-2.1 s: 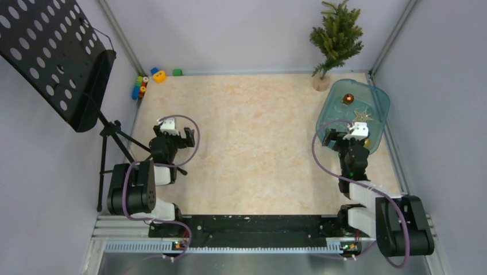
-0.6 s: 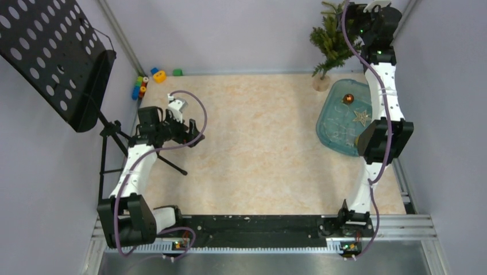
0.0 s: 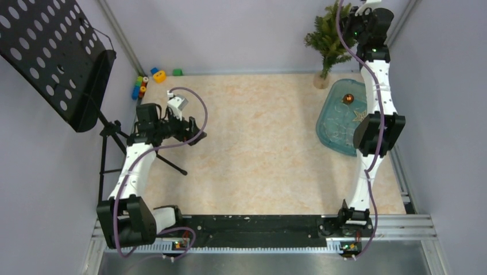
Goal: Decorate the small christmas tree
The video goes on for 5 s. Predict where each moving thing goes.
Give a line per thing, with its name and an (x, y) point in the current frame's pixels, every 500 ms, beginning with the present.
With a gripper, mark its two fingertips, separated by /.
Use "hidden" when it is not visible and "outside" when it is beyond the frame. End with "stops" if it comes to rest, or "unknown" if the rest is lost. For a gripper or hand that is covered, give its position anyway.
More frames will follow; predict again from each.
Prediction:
small green Christmas tree: (330, 43) (299, 52) (254, 70) (244, 86) stops
wire string lights with clear battery box: (341, 129) (341, 129) (341, 129) (341, 129) (341, 129) (341, 129) (341, 129) (341, 129) (341, 129) (341, 129) (345, 118)
robot's left gripper: (191, 125)/(206, 133) (184, 117)/(200, 124) (178, 113)/(197, 119) (178, 113)/(196, 119) (179, 114)/(197, 120) stops
robot's right gripper: (337, 21)/(337, 21) (301, 31)/(301, 31) (251, 53)/(251, 53) (246, 75)/(254, 67) (263, 55)/(285, 36) (342, 47)/(368, 47) (348, 103)/(360, 105) (343, 107)/(354, 109) (345, 104)/(348, 104) (344, 108)/(345, 108) (355, 80)/(355, 80)

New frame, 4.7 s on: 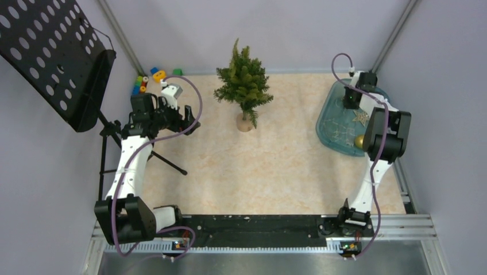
wire string lights with clear battery box: (341, 129) (349, 108) (353, 88) (351, 76) (348, 80) (306, 94) (267, 105) (260, 108) (254, 110) (220, 121) (210, 114)
robot's left gripper: (182, 117)/(199, 123) (179, 113)/(197, 121) (175, 107)/(194, 116) (176, 102)/(195, 113) (185, 88)/(201, 102) (222, 85)/(234, 102) (240, 78)/(251, 94) (255, 85)/(261, 91) (246, 81)/(246, 81) (175, 69)/(175, 69) (156, 68)/(156, 68)
robot's right gripper: (345, 106)/(345, 106) (369, 53)/(369, 53) (384, 13)/(384, 13) outside outside (286, 12)/(286, 12) (264, 48)/(264, 48) (257, 55)/(257, 55) (249, 78)/(263, 61) (265, 121)/(278, 103) (267, 155)/(272, 135)

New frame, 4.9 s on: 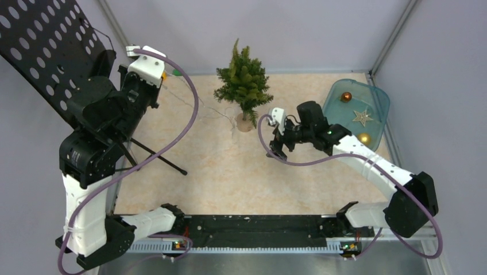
wire string lights with clear battery box: (211, 114) (207, 114) (210, 113) (218, 110) (219, 113) (217, 125) (214, 139) (212, 143) (206, 147) (201, 148) (197, 147)
robot's left gripper: (156, 69)/(156, 69) (148, 67)/(148, 67) (130, 65)/(130, 65) (67, 62)/(67, 62) (13, 71)/(13, 71) (17, 75)/(17, 75) (77, 66)/(77, 66) (128, 66)/(128, 66) (133, 66)/(133, 66) stops
robot's right gripper: (267, 154)/(273, 135) (279, 146)/(287, 126) (282, 136)/(284, 132) (310, 107)/(310, 107) (349, 85)/(349, 85) (361, 51)/(361, 51) (290, 105)/(290, 105) (281, 119)/(299, 107) (274, 142)/(287, 125) (224, 154)/(230, 134) (193, 153)/(198, 139)

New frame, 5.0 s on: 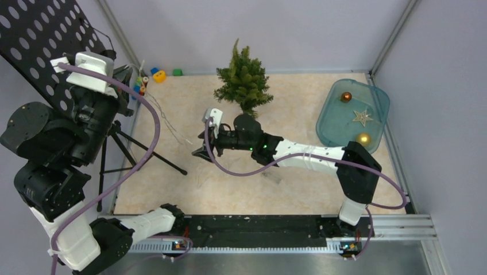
wire string lights with clear battery box: (196, 147) (196, 147) (192, 141) (201, 131) (218, 115) (226, 112) (231, 133) (225, 140) (216, 132) (215, 115) (218, 114)
robot's left gripper: (133, 65)/(133, 65) (131, 64)/(131, 64) (129, 65)/(129, 65) (108, 76)/(108, 76) (74, 68)/(74, 68) (81, 64)/(81, 64) (174, 111)/(174, 111) (149, 88)/(149, 88) (145, 74)/(145, 74) (109, 54)/(109, 54) (110, 66)/(130, 72)
robot's right gripper: (193, 154)/(198, 139) (191, 157)/(194, 148) (192, 146)/(192, 146) (220, 100)/(220, 100) (276, 84)/(276, 84) (300, 82)/(300, 82) (275, 92)/(275, 92) (286, 99)/(286, 99) (257, 116)/(257, 116) (229, 39)/(229, 39) (202, 47)/(202, 47)

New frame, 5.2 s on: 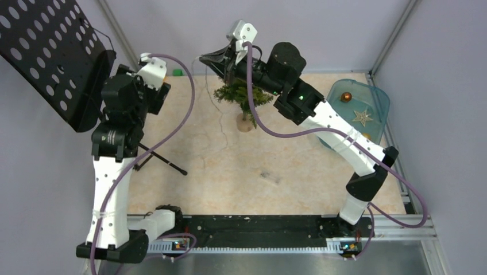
wire string lights with clear battery box: (219, 122) (221, 131) (222, 131) (225, 133) (226, 135) (227, 135) (221, 133) (208, 134) (194, 136) (190, 134) (191, 132)
robot's left gripper: (126, 82)/(153, 92) (173, 112)/(189, 125) (199, 112)/(211, 122) (204, 100)/(212, 104) (211, 105)/(218, 113) (219, 105)/(225, 111) (207, 93)/(207, 93) (164, 76)/(164, 76) (117, 43)/(117, 43) (93, 7)/(93, 7) outside
robot's right gripper: (199, 59)/(199, 59) (198, 59)/(198, 59) (201, 61)/(201, 61) (206, 59)/(206, 59) (208, 62)/(208, 62) (210, 61)/(210, 61) (216, 75)/(216, 75) (218, 108)/(225, 91) (248, 173)/(254, 151) (237, 129)/(249, 103) (186, 107)/(196, 89)

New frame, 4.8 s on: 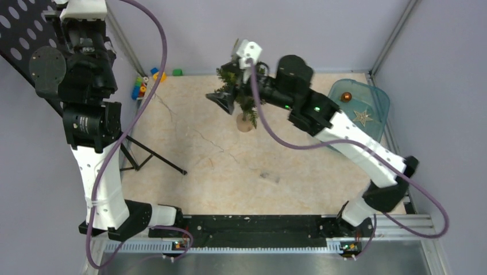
wire string lights with clear battery box: (190, 132) (192, 133) (193, 133) (193, 132) (198, 122) (203, 105) (195, 90) (195, 80) (200, 79) (203, 79) (204, 79)
robot's left gripper: outside outside outside outside outside outside (88, 2)/(88, 2) (98, 6)/(98, 6) (127, 24)/(127, 24) (145, 36)/(145, 36) (148, 40)/(148, 40)
robot's right gripper: (206, 96)/(219, 71) (178, 125)/(186, 109) (180, 117)/(189, 97) (173, 128)/(179, 115) (187, 107)/(187, 107) (206, 48)/(206, 48) (208, 24)/(208, 24) (223, 14)/(223, 14) (249, 8)/(249, 8) (255, 23)/(255, 23) (242, 17)/(242, 17)

